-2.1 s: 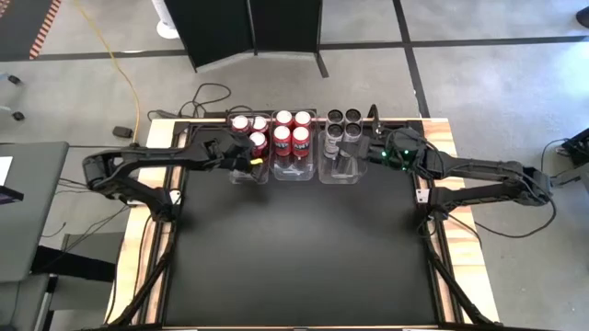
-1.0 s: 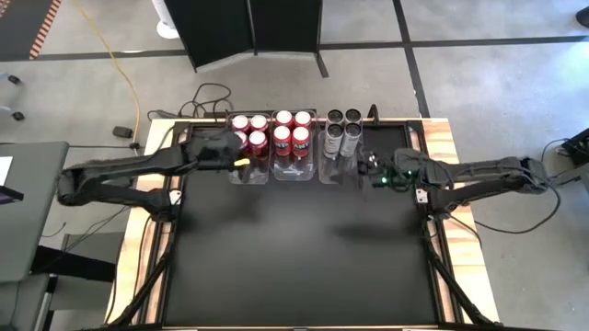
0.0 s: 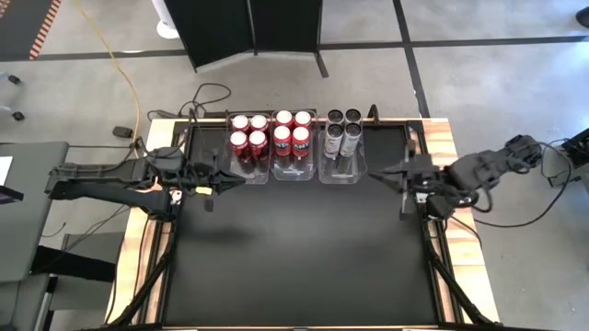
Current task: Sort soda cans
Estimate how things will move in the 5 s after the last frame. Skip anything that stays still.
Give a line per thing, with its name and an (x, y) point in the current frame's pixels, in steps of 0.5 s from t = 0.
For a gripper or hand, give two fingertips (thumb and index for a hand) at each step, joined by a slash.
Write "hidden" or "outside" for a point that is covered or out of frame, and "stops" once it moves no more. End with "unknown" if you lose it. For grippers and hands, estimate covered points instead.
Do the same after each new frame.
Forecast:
human hand: outside outside outside outside outside outside (543, 7)/(536, 10) (544, 28)/(534, 31) (539, 77)/(529, 80) (515, 140)/(506, 143) (504, 164)/(493, 164)
robot's left gripper: (248, 181)/(248, 181) (251, 178)/(251, 178) (257, 168)/(257, 168) (245, 170)/(245, 170) (252, 170)/(252, 170) (254, 175)/(254, 175) (248, 182)/(248, 182) (241, 185)/(241, 185) (239, 190)/(239, 190) (234, 192)/(234, 192) (228, 193)/(228, 193)
robot's right gripper: (365, 178)/(365, 178) (389, 162)/(389, 162) (381, 161)/(381, 161) (393, 155)/(393, 155) (384, 169)/(384, 169) (384, 177)/(384, 177) (380, 179)/(380, 179) (384, 178)/(384, 178) (379, 183)/(379, 183) stops

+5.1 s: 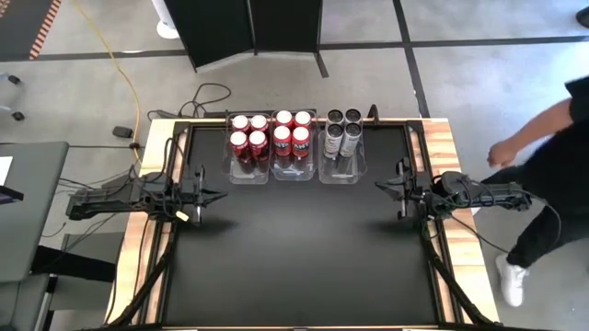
human hand: (502, 166)/(491, 166) (550, 262)/(541, 257) outside outside outside outside outside outside outside outside outside

